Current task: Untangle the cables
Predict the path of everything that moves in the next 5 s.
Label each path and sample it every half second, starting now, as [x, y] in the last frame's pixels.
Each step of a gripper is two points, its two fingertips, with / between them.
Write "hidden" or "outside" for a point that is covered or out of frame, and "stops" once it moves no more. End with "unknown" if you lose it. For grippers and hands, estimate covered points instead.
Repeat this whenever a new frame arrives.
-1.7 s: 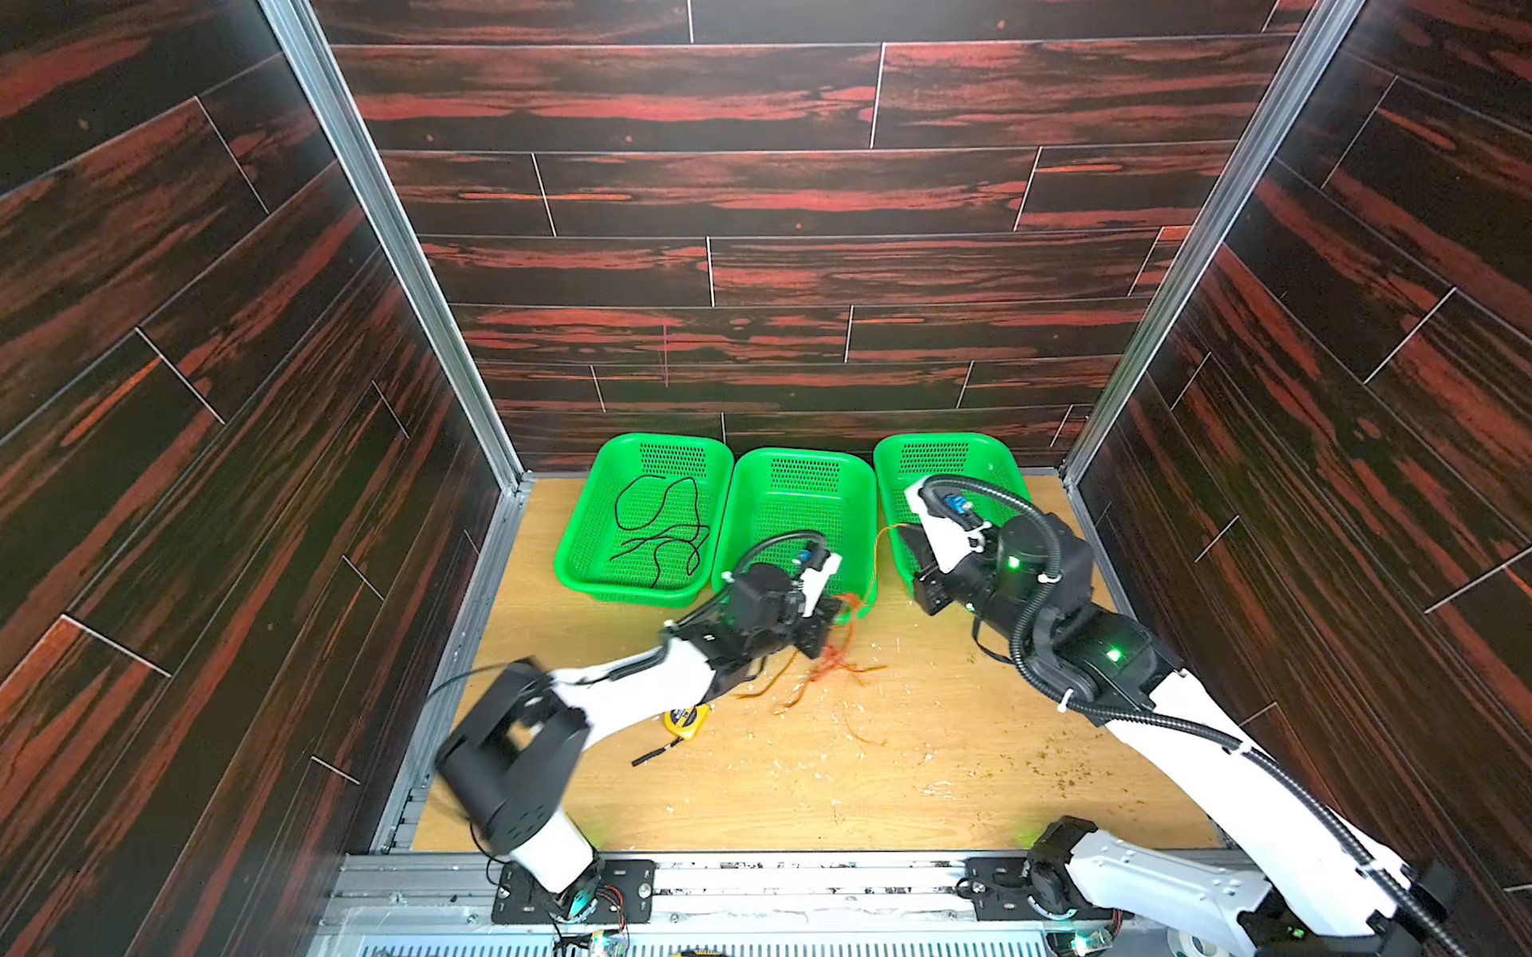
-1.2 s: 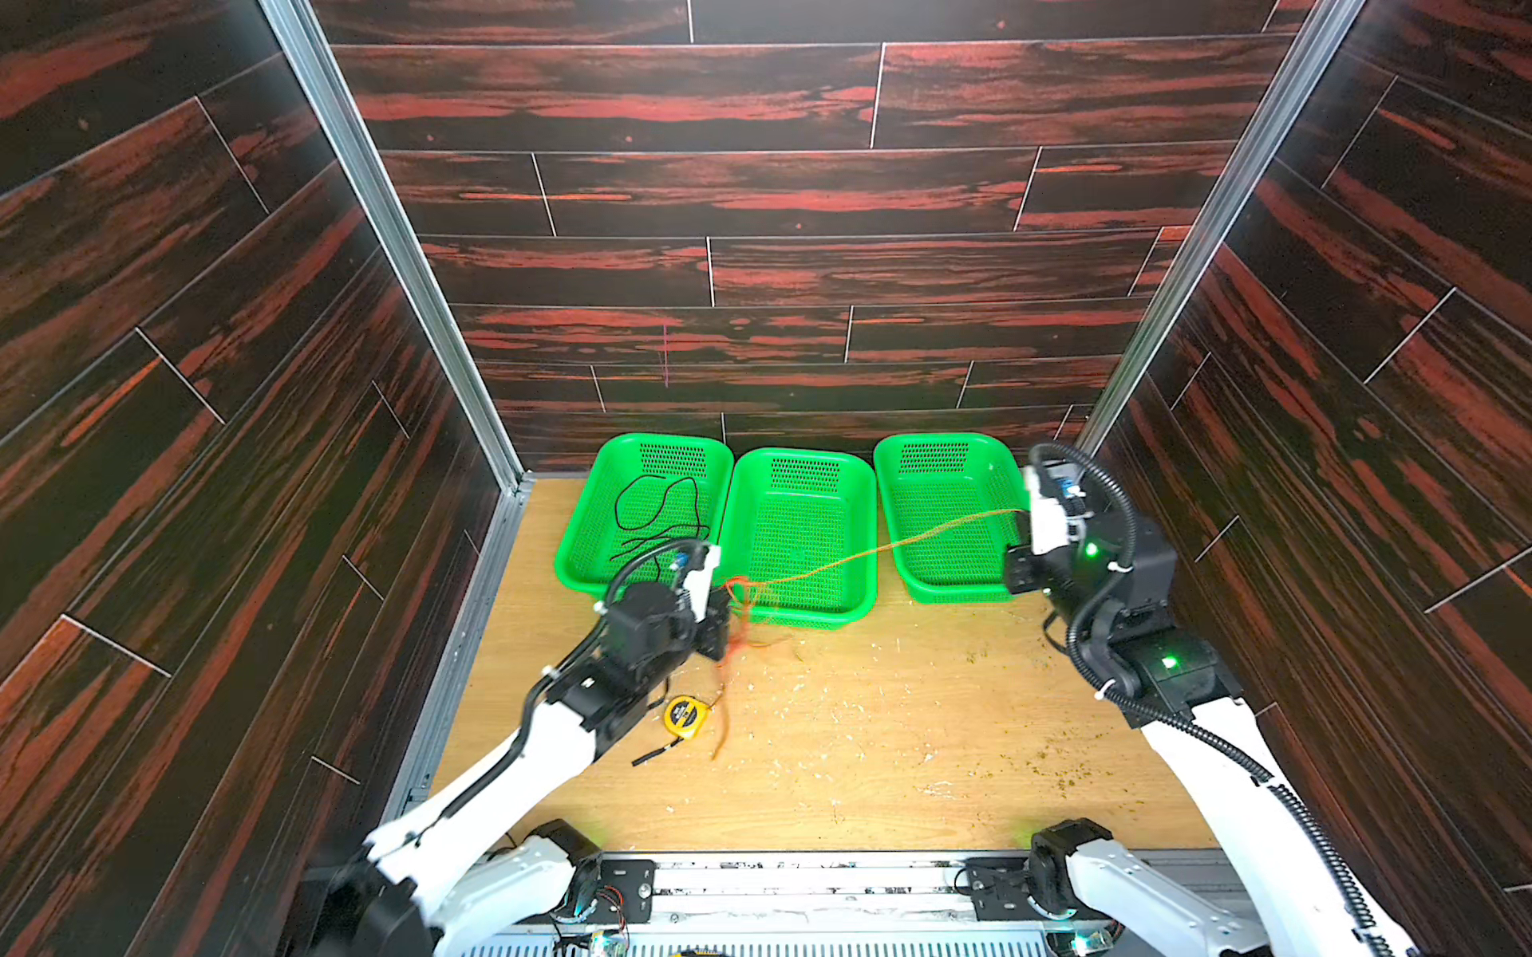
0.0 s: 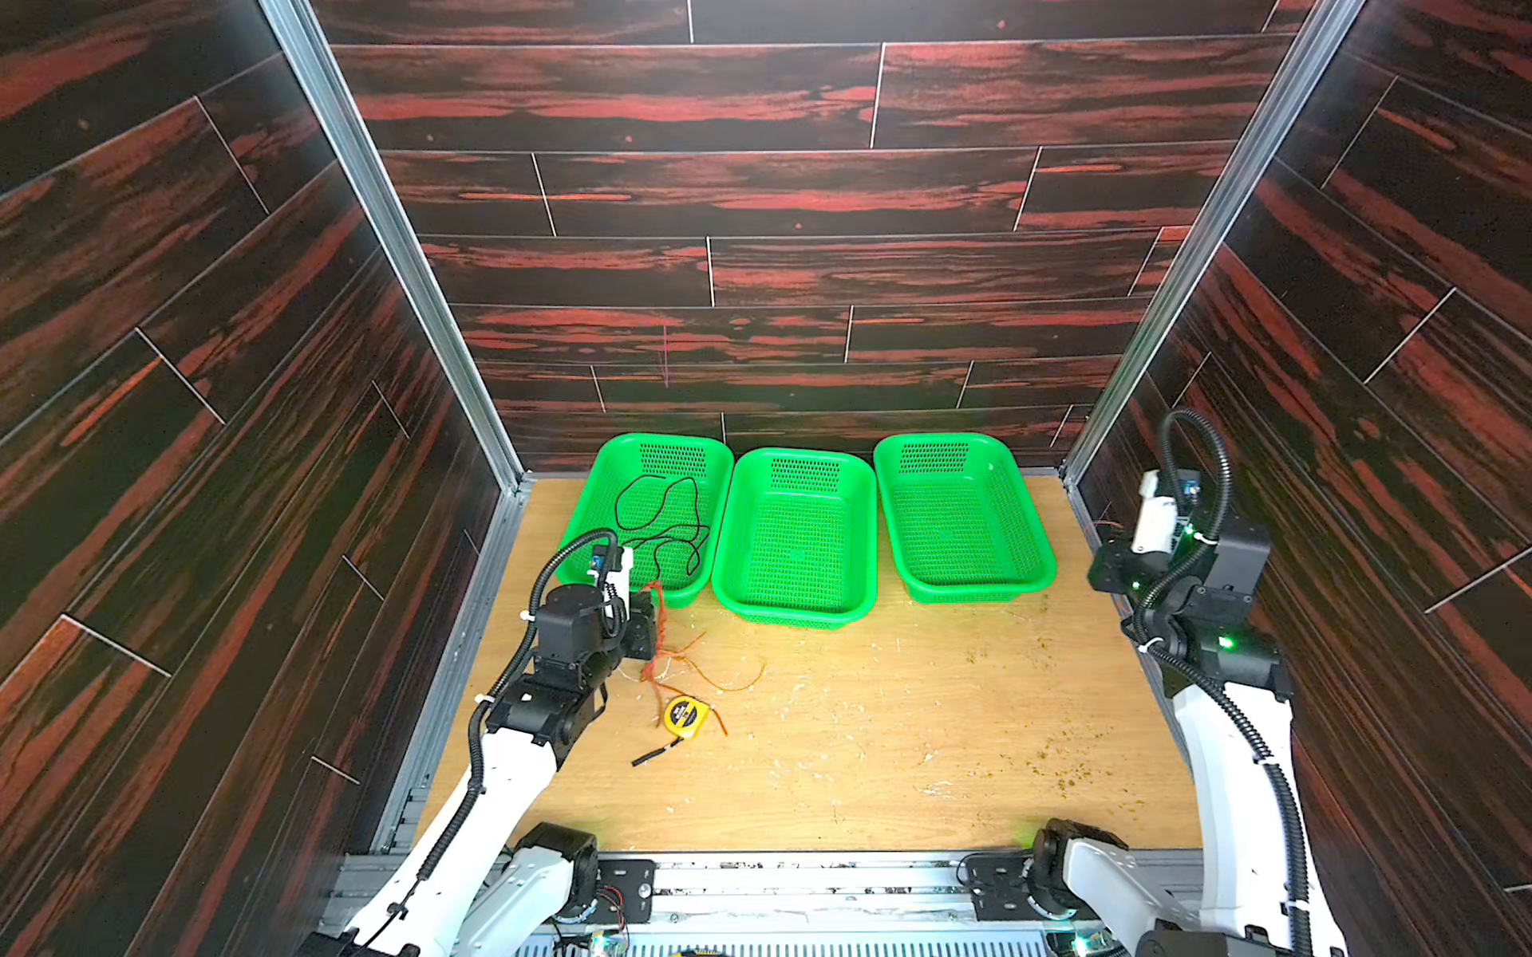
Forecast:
orange cable: [1106, 531] [1008, 506] [910, 481] [834, 453] [789, 444] [801, 513] [788, 538] stops
orange cable: [697, 665] [719, 666] [741, 667] [753, 669] [759, 670] [761, 670] [763, 669] [770, 665] [775, 660] stops
red cable: [663, 656] [683, 660] [703, 664] [716, 668] [723, 672] [723, 672] [725, 670] [733, 659] [738, 650] stops
robot's left gripper: [647, 597]/[649, 597] [690, 599]/[691, 600] [710, 604]/[712, 604] [716, 613]/[717, 613] [721, 618]/[723, 618] [717, 616]/[719, 617] [720, 618]/[721, 618] [735, 608]/[736, 609] [740, 600]/[741, 601] stops
robot's right gripper: [1125, 534]/[1125, 534] [1001, 496]/[1001, 496] [919, 412]/[919, 412] [894, 297]/[894, 297] [858, 305]/[858, 305] [851, 401]/[851, 401] [830, 490]/[847, 477] [844, 512]/[866, 493] [790, 622]/[799, 608] [779, 623]/[784, 618] [775, 622]/[782, 615]

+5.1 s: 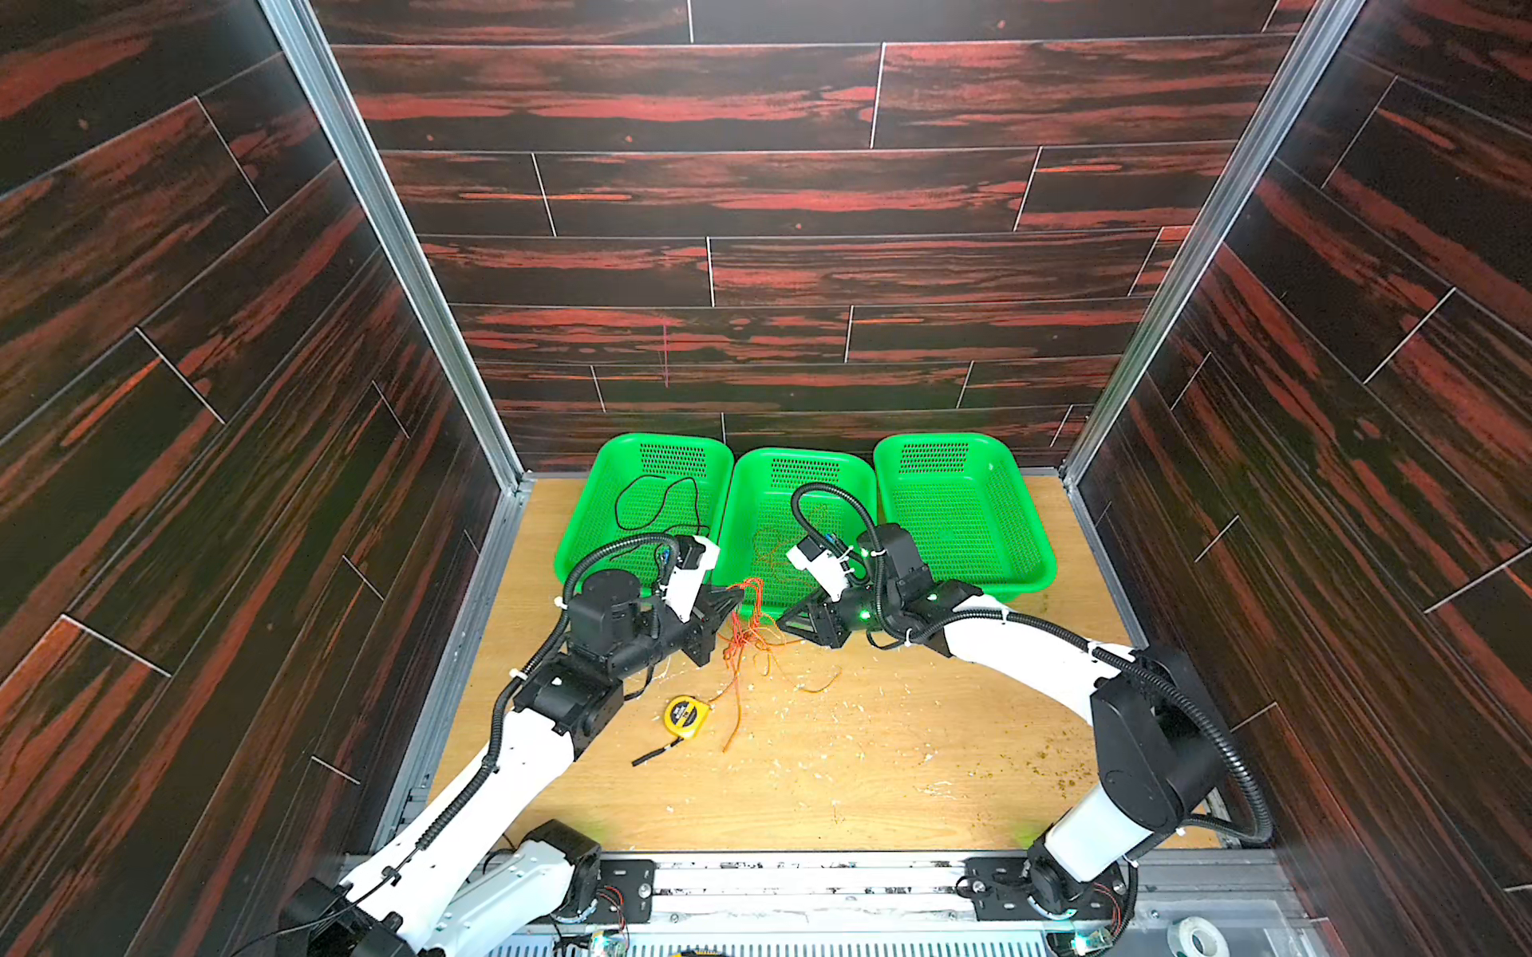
orange cable: [780, 656] [780, 656] [780, 656] [780, 656] [780, 656] [785, 643] [801, 612] [832, 611] [836, 615] [825, 615] [822, 615]
red cable: [744, 641] [747, 641] [749, 641] [749, 641] [749, 641] [743, 632] [741, 624] [747, 622] [744, 614] [737, 612] [729, 612]
robot's left gripper: [741, 592]/[742, 593] [744, 593]/[746, 594] [748, 593]/[750, 594] [749, 594]/[750, 595] [748, 592]/[749, 593] [736, 586]/[738, 587] [711, 584]/[713, 585] [690, 582]/[692, 583] [672, 588]/[673, 589] [646, 591]/[647, 591] [640, 592]/[642, 592]
robot's right gripper: [776, 620]/[783, 612] [783, 614]/[794, 605] [773, 621]/[782, 611] [777, 624]/[784, 616] [773, 628]/[780, 621] [799, 611]/[799, 611] [890, 589]/[890, 589] [991, 588]/[991, 588] [1036, 595]/[1036, 595] stops

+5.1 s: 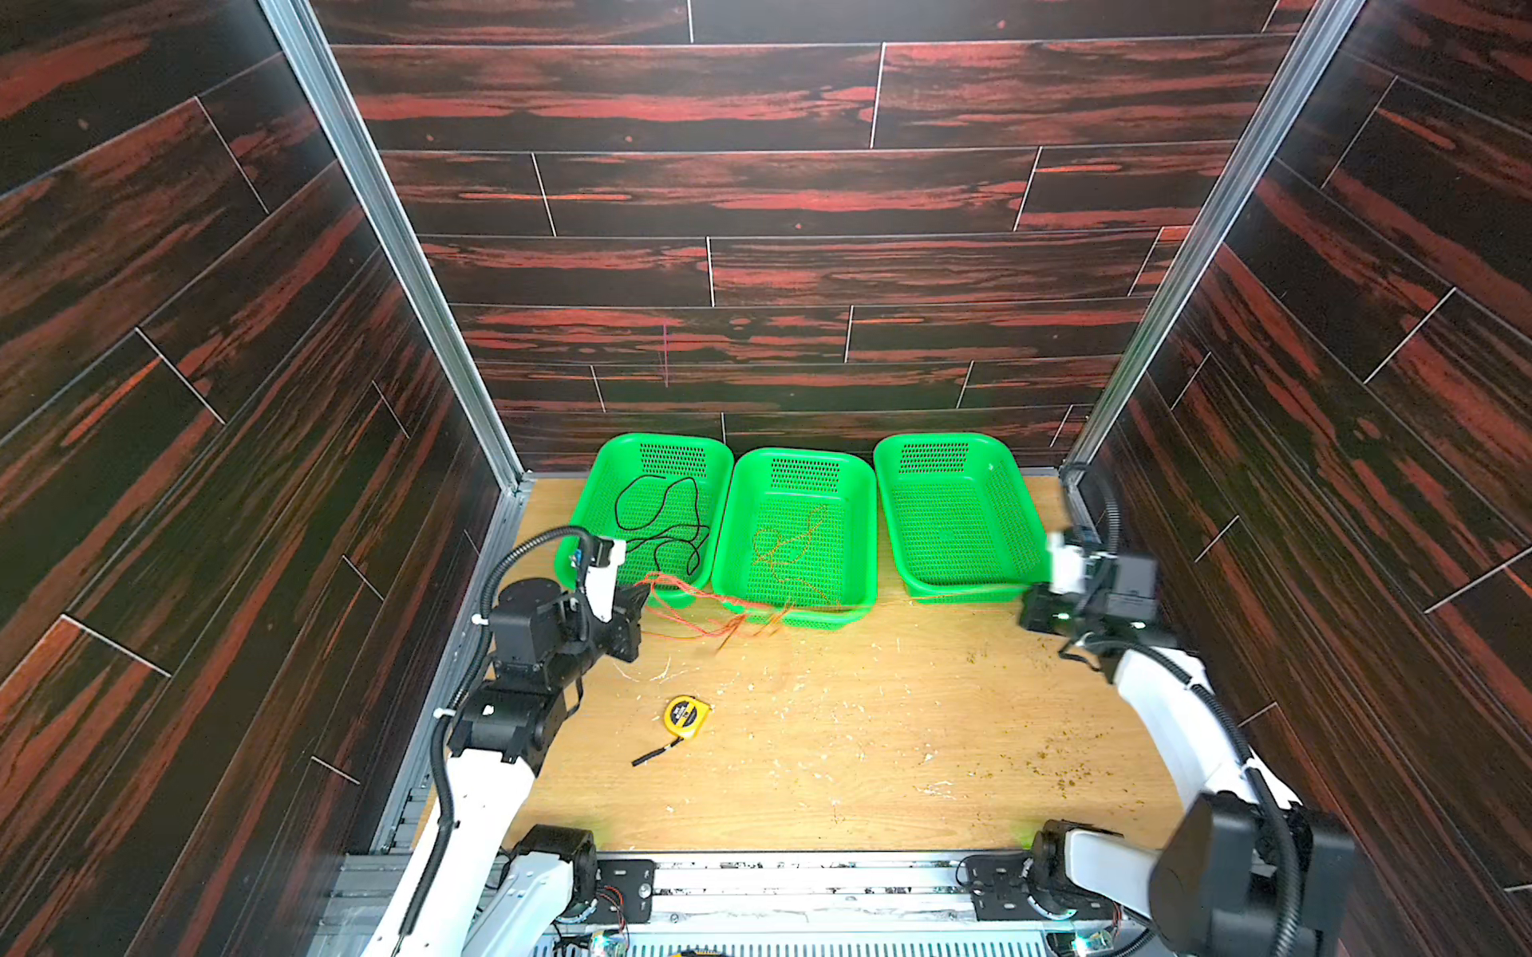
orange cable: [821, 615] [819, 624] [818, 624] [813, 610] [819, 591] [843, 579] [881, 600] [904, 637] [873, 668] [854, 690] [851, 697]
red cable: [728, 612] [739, 603] [755, 596] [766, 589] [767, 582] [751, 584] [720, 591] stops
robot's left gripper: [644, 588]/[646, 588] [688, 581]/[690, 581] [703, 559]/[704, 560] [717, 562]/[718, 563] [705, 562]/[706, 563] [697, 576]/[698, 577] [671, 578]/[673, 578] stops
robot's right gripper: [1029, 594]/[1029, 594] [906, 599]/[912, 595] [884, 602]/[906, 585] [829, 599]/[839, 587] [866, 564]/[866, 564] [941, 548]/[941, 548] [1013, 568]/[1013, 568] [932, 578]/[932, 578] [870, 633]/[872, 632] [831, 631]/[847, 624] [816, 635]/[826, 629]

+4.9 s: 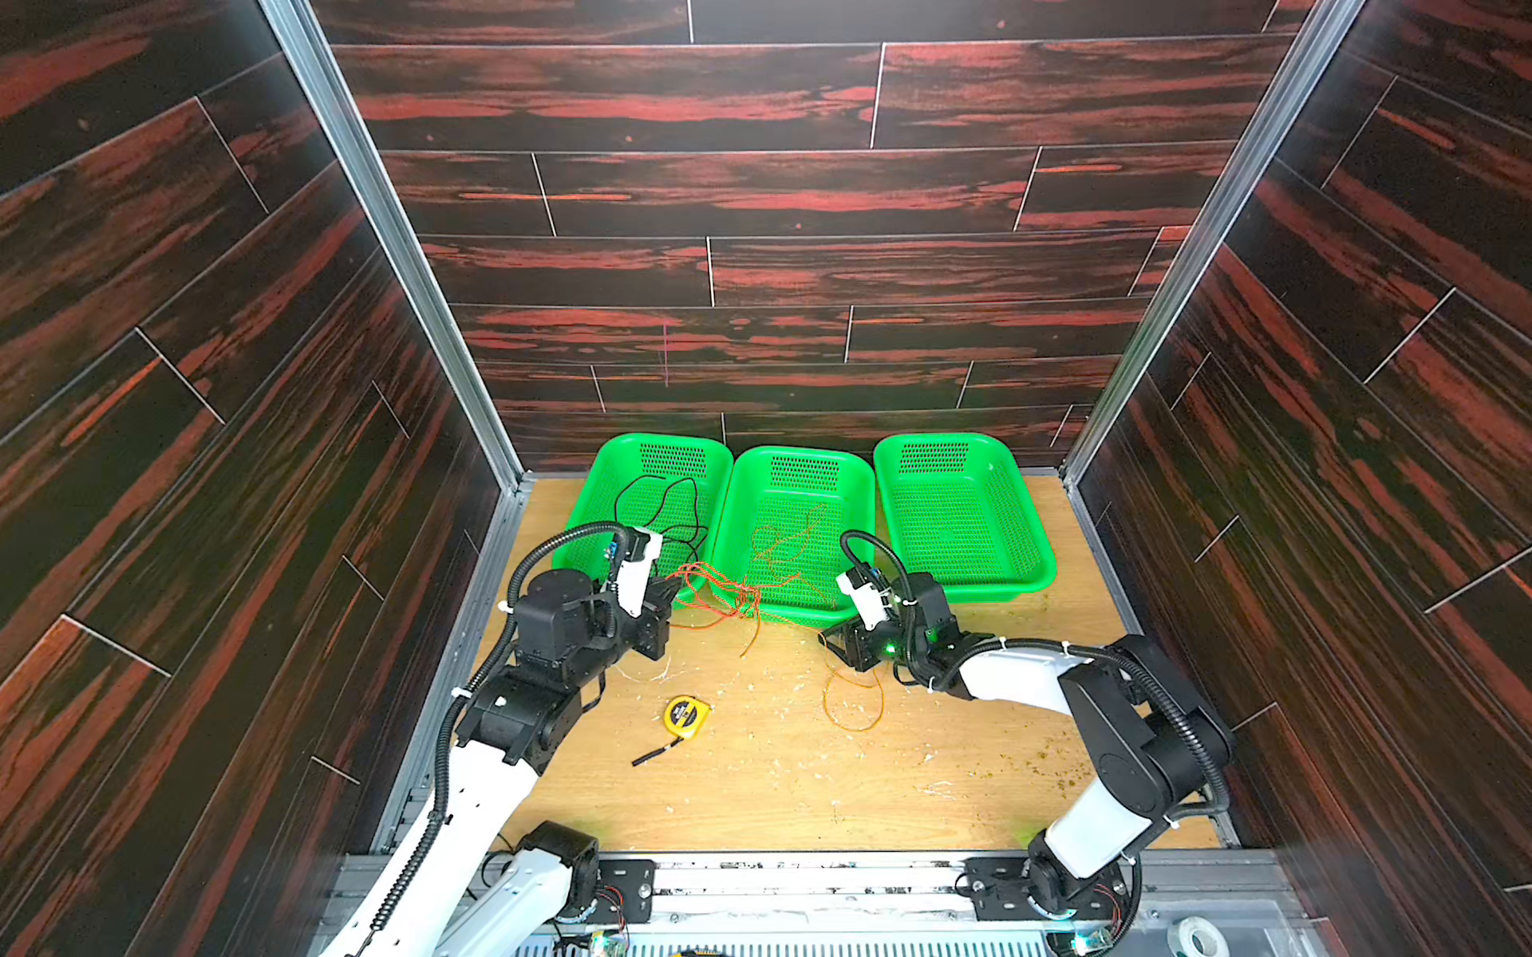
orange cable: [852, 696] [847, 699] [839, 690] [834, 687] [825, 658] [807, 586] [814, 512] [804, 548] [792, 560] stops
red cable: [716, 596] [716, 598] [716, 598] [716, 597] [714, 593] [709, 586] [699, 596] [694, 605] [710, 605] [724, 609] [741, 617]
robot's left gripper: [677, 581]/[678, 582] [675, 584]/[676, 585] [674, 586]/[675, 587] [676, 584]/[678, 584] [677, 581]/[679, 582] [667, 574]/[668, 575] [650, 584]/[652, 585] [644, 593]/[646, 594] [661, 589]/[663, 590] [679, 589]/[680, 590] [695, 595]/[696, 596]
robot's right gripper: [819, 633]/[830, 627] [807, 639]/[816, 633] [799, 637]/[812, 629] [819, 642]/[835, 634] [813, 638]/[814, 638] [825, 559]/[825, 559] [832, 458]/[833, 458] [809, 499]/[809, 498] [779, 519]/[798, 509] [824, 511]/[854, 493] [838, 542]/[868, 519]

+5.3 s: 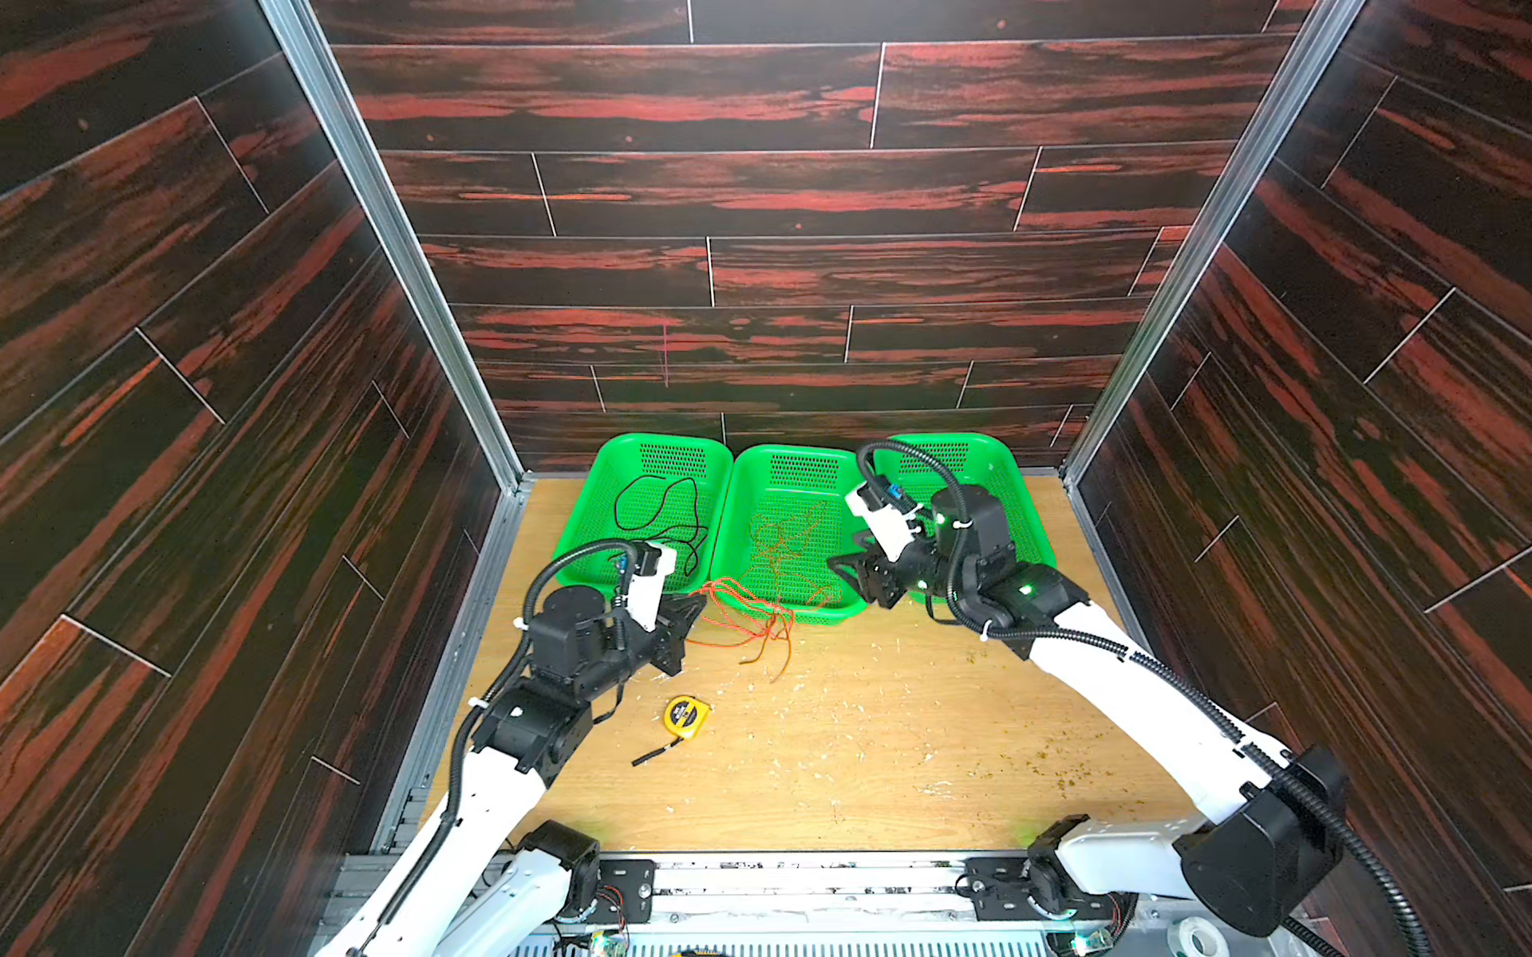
red cable: [749, 620] [782, 647] [806, 669] [805, 677] [797, 678] [789, 673] [789, 667] [799, 670] [818, 678] stops
robot's left gripper: [704, 599]/[705, 600] [751, 607]/[752, 608] [779, 632]/[780, 633] [779, 644]/[779, 645] [777, 646]/[778, 647] [768, 642]/[769, 643] [754, 641]/[755, 642] [751, 644]/[753, 645] [752, 643]/[769, 657] [722, 641]/[753, 656] [725, 631]/[754, 640]
robot's right gripper: [830, 557]/[855, 536] [828, 614]/[844, 593] [811, 637]/[823, 621] [809, 636]/[818, 624] [804, 636]/[807, 632] [815, 622]/[815, 622] [833, 616]/[833, 616] [862, 613]/[862, 613] stops

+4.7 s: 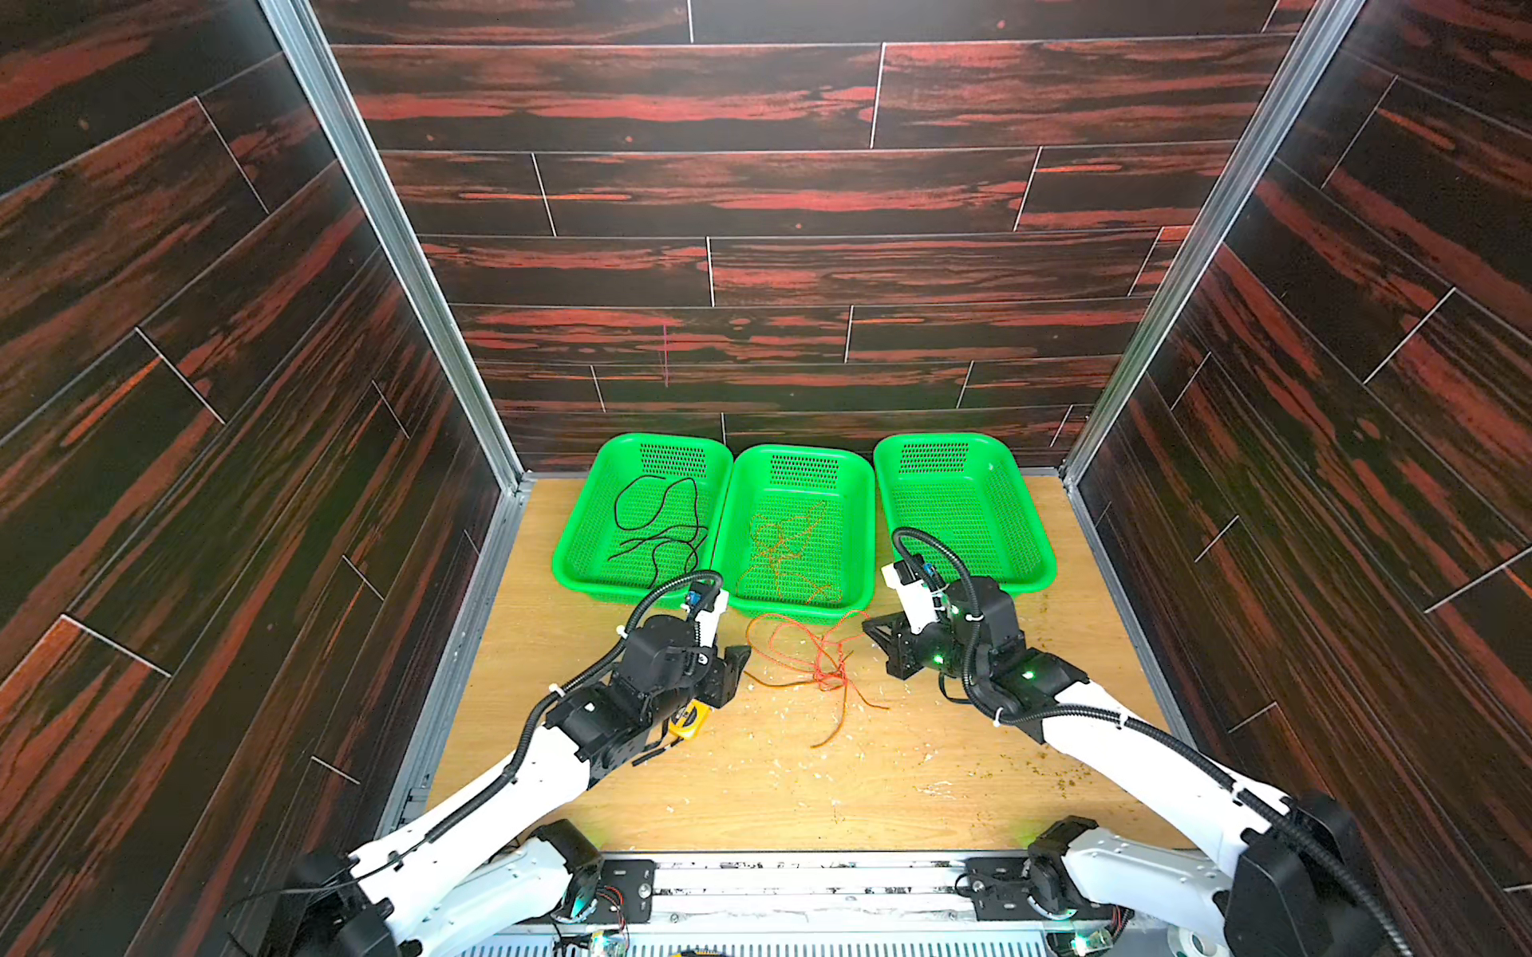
red cable: [816, 672] [814, 677] [816, 646] [814, 658] [810, 683] [801, 698] [797, 699] [797, 693] [796, 685] [791, 666] [782, 645]
robot's left gripper: [717, 639]/[748, 651] [736, 631]/[755, 637] [733, 633]/[735, 633] [670, 621]/[672, 621] [649, 613]/[651, 613] [673, 601]/[674, 602] [682, 593]/[684, 594] [687, 581]/[689, 582] [690, 581]/[692, 582] [667, 576]/[703, 588] [652, 609]/[695, 620]
robot's right gripper: [866, 621]/[866, 621] [860, 624]/[860, 624] [875, 601]/[875, 601] [907, 628]/[907, 628] [892, 653]/[892, 653] [872, 664]/[884, 660] [850, 627]/[874, 614] [780, 657]/[798, 637] [757, 652]/[759, 649] [758, 608]/[759, 608] [762, 585]/[762, 584]

